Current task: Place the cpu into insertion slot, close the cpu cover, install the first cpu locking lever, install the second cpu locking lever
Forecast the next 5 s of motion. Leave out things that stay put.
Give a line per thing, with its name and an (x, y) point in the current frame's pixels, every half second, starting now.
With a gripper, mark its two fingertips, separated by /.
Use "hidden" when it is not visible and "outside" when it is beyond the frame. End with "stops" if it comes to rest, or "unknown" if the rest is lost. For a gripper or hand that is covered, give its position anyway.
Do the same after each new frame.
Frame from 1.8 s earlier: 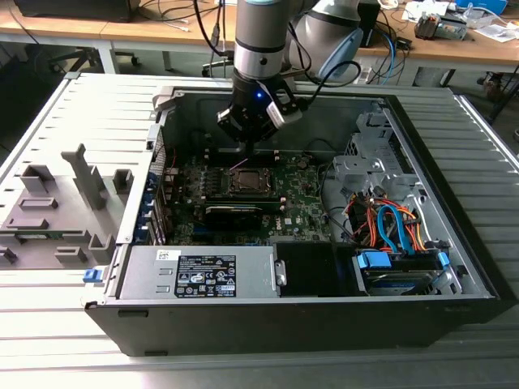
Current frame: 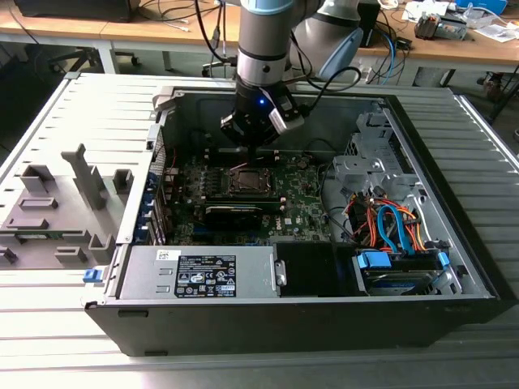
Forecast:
gripper: (251, 160)/(251, 160) (252, 161)/(252, 161) (255, 162)/(255, 162) (256, 162)/(256, 163) (257, 163)/(257, 163) (258, 165)/(258, 165) (258, 166)/(258, 166) stops

